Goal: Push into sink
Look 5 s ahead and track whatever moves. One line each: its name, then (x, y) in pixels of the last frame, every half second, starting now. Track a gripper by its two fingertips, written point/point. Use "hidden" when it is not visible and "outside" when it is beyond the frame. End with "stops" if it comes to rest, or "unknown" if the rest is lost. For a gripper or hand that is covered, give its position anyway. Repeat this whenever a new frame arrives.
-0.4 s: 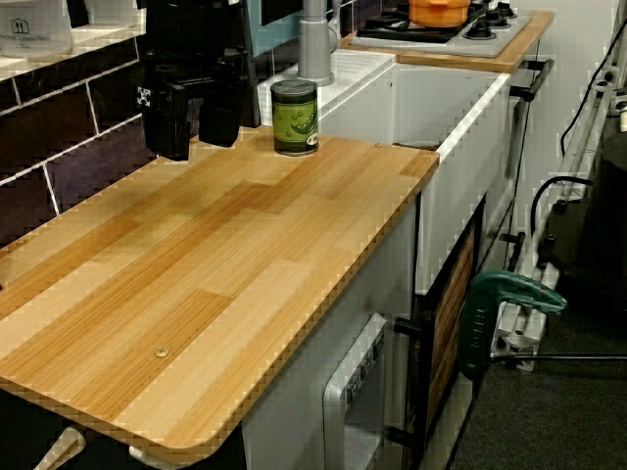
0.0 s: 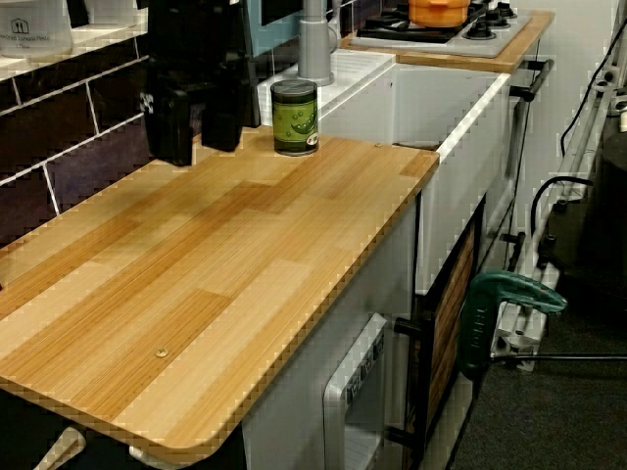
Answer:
green can of peas: (295, 117) (295, 117) (295, 117) (295, 117) (295, 117) (295, 117) (295, 117) (295, 117) (295, 117) (303, 113) (308, 111)
black robot gripper: (179, 164)/(220, 149) (182, 188)/(223, 166) (184, 212)/(226, 183) (183, 207)/(225, 179) (179, 183)/(220, 160) (175, 159)/(215, 141) (177, 145)/(218, 131) (190, 147)/(230, 135) (206, 151)/(245, 139) (222, 144)/(260, 134) (239, 139)/(276, 129)

